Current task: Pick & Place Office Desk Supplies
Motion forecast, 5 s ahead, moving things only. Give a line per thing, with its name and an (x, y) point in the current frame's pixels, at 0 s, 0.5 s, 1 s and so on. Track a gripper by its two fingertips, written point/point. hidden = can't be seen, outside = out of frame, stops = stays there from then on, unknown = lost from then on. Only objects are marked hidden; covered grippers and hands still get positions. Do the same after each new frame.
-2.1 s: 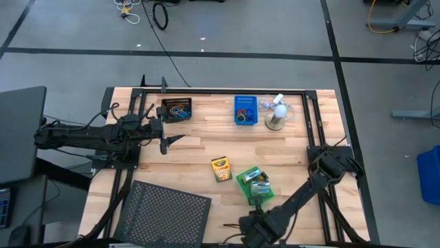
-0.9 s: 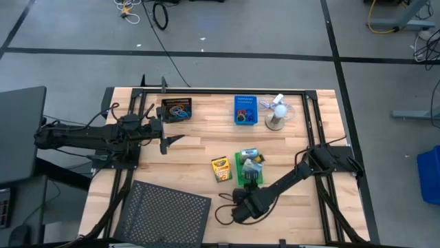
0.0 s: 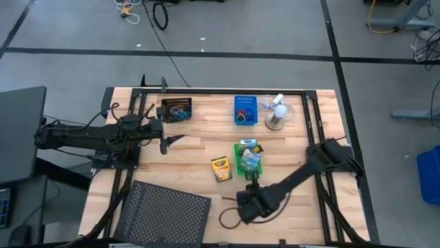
robot's left gripper: (183, 120)/(185, 135) (183, 119)/(185, 134) (183, 119)/(185, 133) (183, 118)/(185, 132) (184, 119)/(186, 133) (178, 114)/(183, 127) (166, 117)/(170, 130) stops
robot's right gripper: (247, 187)/(247, 187) (230, 192)/(229, 185) (231, 168)/(227, 160) (223, 150)/(219, 143) (224, 160)/(220, 154) (225, 165)/(221, 158) (224, 164)/(220, 158) (224, 164)/(220, 159) (224, 162)/(224, 162) (222, 157)/(222, 157) (219, 152)/(219, 152)

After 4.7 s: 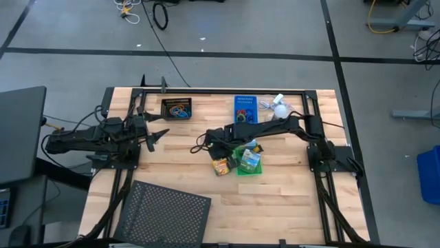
yellow crayon box: (221, 165) (219, 166) (221, 162) (227, 157) (233, 152) (240, 152) (246, 161) (250, 161) (249, 165) stops
robot's right gripper: (220, 154)/(220, 154) (219, 154)/(219, 154) (220, 151)/(220, 151) (220, 147)/(220, 147) (230, 145)/(230, 145) (243, 149)/(243, 149) (249, 156)/(249, 156) (252, 158)/(252, 158) (249, 162)/(249, 162) (249, 169)/(249, 169) (246, 171)/(246, 169)

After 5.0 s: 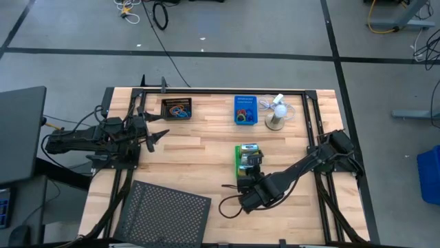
green plastic basket: (247, 162) (247, 162) (247, 162) (247, 162) (246, 161) (243, 163) (241, 164) (242, 160) (231, 162) (227, 166) (223, 169)
yellow crayon box: (248, 167) (248, 167) (248, 167) (248, 167) (247, 167) (245, 168) (243, 169) (243, 165) (234, 167) (231, 171) (229, 175)
robot's left gripper: (166, 116)/(170, 130) (166, 117)/(170, 131) (167, 118)/(170, 131) (166, 117)/(170, 131) (166, 116)/(170, 130) (166, 116)/(170, 130) (166, 116)/(170, 130) (166, 116)/(170, 130) (166, 116)/(170, 130) (169, 144)/(162, 159) (171, 145)/(165, 160)
robot's right gripper: (246, 171)/(246, 169) (247, 193)/(246, 186) (246, 194)/(244, 186) (251, 183)/(250, 176) (250, 183)/(249, 176) (245, 180)/(245, 179) (243, 179)/(243, 179) (244, 174)/(244, 173) (233, 179)/(233, 178) (233, 179)/(233, 179) (229, 186)/(229, 186)

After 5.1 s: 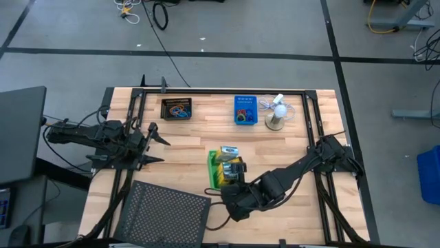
green plastic basket: (223, 170) (200, 186) (199, 201) (218, 178) (232, 163) (231, 159) (233, 151) (235, 147) stops
yellow crayon box: (228, 176) (208, 189) (207, 202) (224, 181) (236, 167) (235, 161) (237, 153) stops
robot's left gripper: (171, 145)/(165, 160) (171, 143)/(166, 158) (171, 142)/(166, 158) (171, 141)/(167, 157) (172, 141)/(167, 156) (172, 141)/(167, 156) (172, 139)/(167, 155) (172, 139)/(168, 154) (172, 139)/(168, 154) (171, 139)/(167, 155) (170, 135)/(167, 150)
robot's right gripper: (227, 188)/(227, 188) (209, 205)/(209, 204) (209, 215)/(209, 215) (227, 187)/(227, 187) (237, 177)/(237, 177) (235, 173)/(235, 173) (236, 163)/(236, 163) (234, 164)/(234, 161) (224, 176)/(222, 167) (221, 198)/(219, 188) (214, 202)/(211, 193)

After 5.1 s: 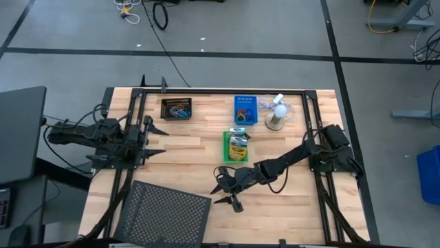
black perforated tray: (164, 215) (164, 215) (164, 216) (165, 215) (171, 211) (177, 207) (181, 198) (190, 194) (200, 193) (209, 192) (214, 191)
robot's right gripper: (214, 203)/(211, 194) (210, 208)/(207, 199) (208, 207)/(206, 203) (207, 199)/(207, 198) (208, 182)/(208, 182) (211, 178)/(211, 178) (217, 172)/(217, 172) (230, 172)/(230, 172) (239, 176)/(239, 175) (253, 174)/(253, 174) (277, 164)/(277, 164)

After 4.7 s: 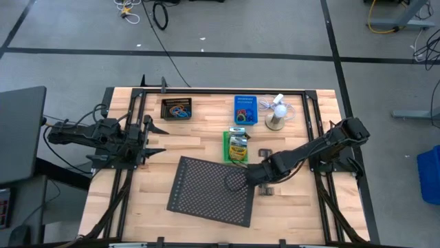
robot's left gripper: (170, 134)/(167, 149) (169, 133)/(167, 149) (170, 133)/(167, 149) (174, 123)/(177, 138) (171, 114)/(177, 128) (173, 114)/(179, 127) stops
robot's right gripper: (261, 173)/(261, 173) (273, 161)/(274, 160) (267, 155)/(267, 155) (262, 135)/(264, 126) (260, 125)/(261, 116) (256, 123)/(257, 115) (253, 124)/(253, 117) (253, 127)/(253, 120) (253, 123)/(253, 118) (253, 121)/(253, 120) (252, 116)/(252, 116)

